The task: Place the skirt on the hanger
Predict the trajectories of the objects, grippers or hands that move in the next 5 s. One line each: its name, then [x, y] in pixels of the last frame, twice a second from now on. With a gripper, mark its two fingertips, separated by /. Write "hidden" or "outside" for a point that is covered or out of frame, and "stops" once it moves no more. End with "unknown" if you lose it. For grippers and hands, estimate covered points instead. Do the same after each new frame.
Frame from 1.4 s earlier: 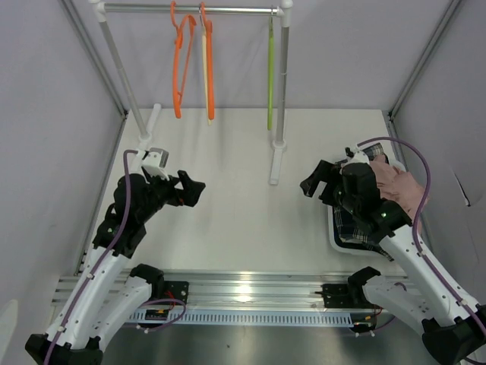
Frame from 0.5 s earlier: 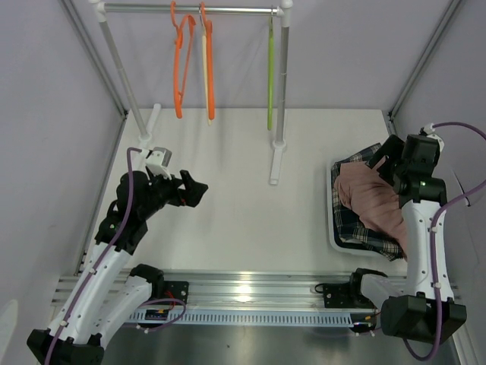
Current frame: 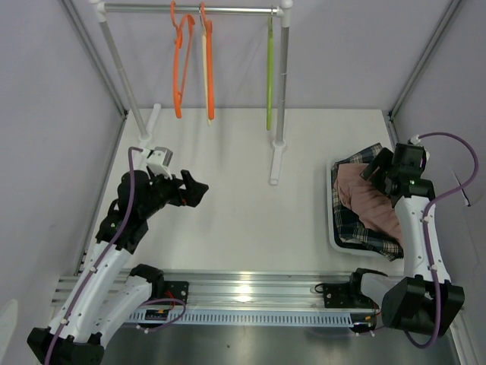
pink skirt: [378, 198] [362, 196] [345, 195] [312, 208] [270, 227] stops
robot's left gripper: [184, 181]/[207, 186] [184, 181]/[207, 186] [183, 181]/[206, 186] [183, 186]/[206, 187] [193, 208]/[212, 204] [208, 225]/[223, 223] [207, 227]/[221, 225] [211, 221]/[224, 221] [212, 222]/[223, 222] [216, 224]/[222, 224] [222, 221]/[222, 221]
robot's right gripper: [365, 174]/[384, 188] [373, 165]/[373, 165] [293, 159]/[293, 159] [232, 217]/[232, 217] [225, 219]/[240, 215] [239, 218]/[249, 215] [238, 229]/[249, 223] [237, 228]/[248, 222] [236, 226]/[246, 221] [240, 226]/[244, 224] [247, 220]/[247, 220]

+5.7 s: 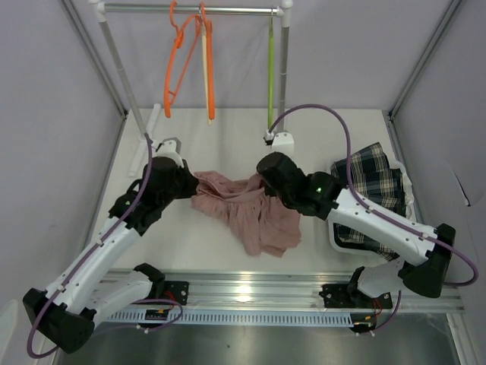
pink skirt: [253, 211] [248, 217] [244, 220] stops
robot's left gripper: [197, 181]/[197, 181] [199, 202]/[199, 202] [206, 211]/[208, 211] [200, 204]/[211, 203] [183, 165]/[199, 166] [142, 87]/[170, 83] [158, 70]/[183, 69] [168, 67]/[185, 67] [176, 65]/[178, 64] [173, 57]/[175, 57] [169, 65]/[171, 65]
robot's right gripper: [270, 178]/[270, 178] [282, 195]/[282, 195] [281, 208]/[281, 208] [278, 207]/[278, 207] [277, 205]/[277, 205] [278, 205]/[278, 205] [276, 204]/[276, 204] stops

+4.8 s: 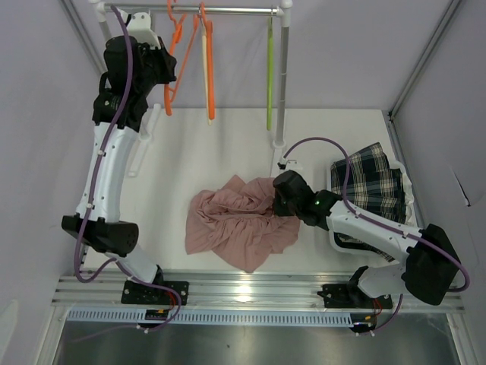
pink skirt: [242, 221] [242, 221] [243, 221] [243, 220] [244, 220] [244, 220] [244, 220] [247, 220] [252, 221] [256, 220] [258, 220]
orange plastic hanger: [177, 56] [176, 83] [182, 121] [201, 177] [215, 213] [217, 216] [221, 213] [230, 208] [241, 202] [251, 200] [257, 202]
robot's left gripper: [172, 59]/[174, 59] [164, 65]/[166, 65] [168, 127]/[169, 127] [182, 200]/[184, 200] [193, 224]/[194, 225] [194, 227]/[195, 228] [197, 222]/[198, 223] [208, 217]/[209, 218] [221, 207]/[222, 208] [235, 204]/[236, 205] [238, 207]/[239, 208]
robot's right gripper: [274, 206]/[274, 206] [274, 206]/[274, 206] [274, 206]/[274, 206] [274, 203]/[274, 203] [275, 197]/[275, 197] [275, 196]/[275, 196] [272, 199]/[272, 199] [272, 195]/[272, 195] [275, 194]/[275, 194] [275, 198]/[275, 198] [268, 202]/[279, 200]

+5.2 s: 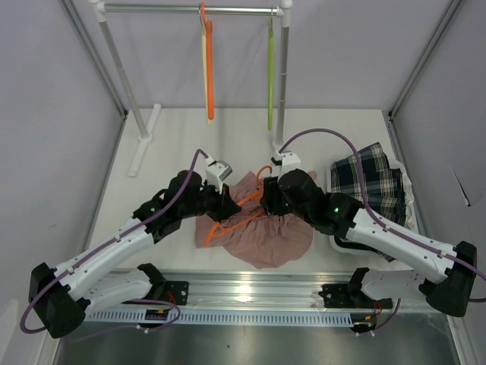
pink skirt: [259, 220] [260, 220] [260, 220] [261, 220] [266, 220] [269, 221] [270, 221] [270, 220] [271, 219] [271, 215] [270, 213]
orange plastic hanger: [258, 203] [260, 205] [260, 205] [261, 206] [264, 207] [270, 208] [273, 206] [275, 204] [276, 200] [279, 190] [277, 188]
robot's left gripper: [239, 208]/[240, 209] [240, 209]/[241, 210] [241, 209]/[242, 210] [241, 210]/[242, 211] [228, 199]/[240, 205] [215, 199]/[225, 200] [228, 208]/[235, 210] [229, 211]/[238, 213] [235, 212]/[235, 212] [226, 212]/[226, 212] [217, 216]/[217, 216]
robot's right gripper: [262, 200]/[274, 197] [253, 194]/[266, 190] [255, 191]/[265, 188] [261, 189]/[261, 188] [263, 190]/[263, 190] [270, 190]/[271, 189] [275, 189]/[275, 188] [276, 187]/[277, 187] [277, 185]/[278, 184] [280, 172]/[280, 172] [282, 173]/[283, 173]

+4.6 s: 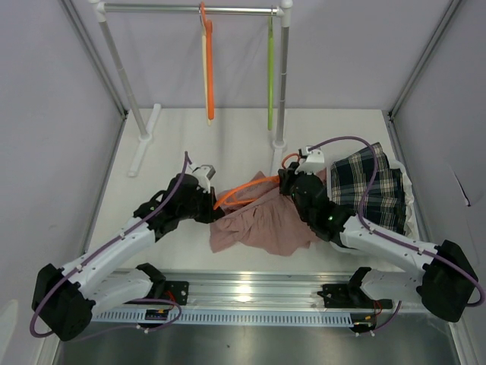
pink skirt: [271, 213] [269, 213] [267, 214] [261, 212] [253, 218] [247, 224] [247, 228] stops
orange plastic hanger: [280, 186] [276, 189] [271, 192] [260, 192] [248, 198] [242, 202] [243, 203] stops
robot's left gripper: [223, 214]/[223, 214] [215, 216]/[215, 216] [214, 214]/[214, 214] [223, 202]/[223, 202] [226, 196]/[226, 196] [223, 201]/[223, 201] [222, 198]/[230, 203] [224, 198]/[233, 206] [229, 206]/[234, 210] stops
robot's right gripper: [283, 169]/[283, 169] [282, 174]/[283, 174] [282, 175]/[283, 175] [267, 173]/[267, 173] [253, 180]/[254, 180] [240, 184]/[240, 184] [242, 187]/[242, 187] [244, 187]/[245, 187] [244, 188]/[245, 188] [243, 188]/[253, 185] [253, 182]/[267, 178]

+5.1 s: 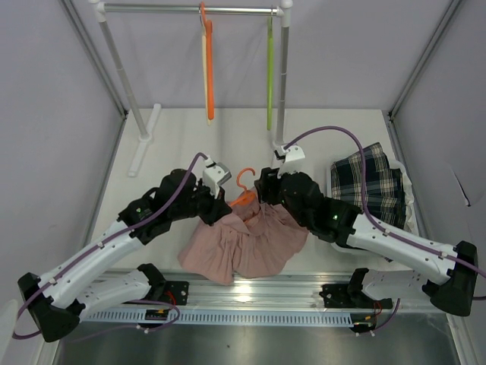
pink skirt: [246, 232] [244, 233] [242, 235] [238, 235] [225, 226] [195, 193] [166, 139] [168, 96] [168, 77] [168, 81] [165, 87]
orange plastic hanger: [245, 205] [242, 205] [239, 207] [233, 208] [214, 199] [175, 165] [155, 103] [153, 61] [153, 41] [152, 45] [150, 52]
robot's left gripper: [230, 208]/[231, 210] [227, 209]/[228, 210] [224, 211]/[225, 212] [219, 213]/[220, 214] [203, 204]/[204, 205] [167, 174]/[169, 174] [147, 108]/[149, 108] [144, 65]/[146, 65] [144, 43]/[147, 43] [146, 50]/[148, 50] [134, 57]/[150, 54]
robot's right gripper: [256, 181]/[271, 177] [254, 194]/[268, 190] [254, 203]/[262, 199] [264, 187]/[265, 186] [250, 189]/[275, 183] [271, 177]/[298, 173] [280, 165]/[307, 163] [263, 148]/[286, 144] [261, 144]/[283, 140] [260, 145]/[282, 141] [262, 148]/[284, 144]

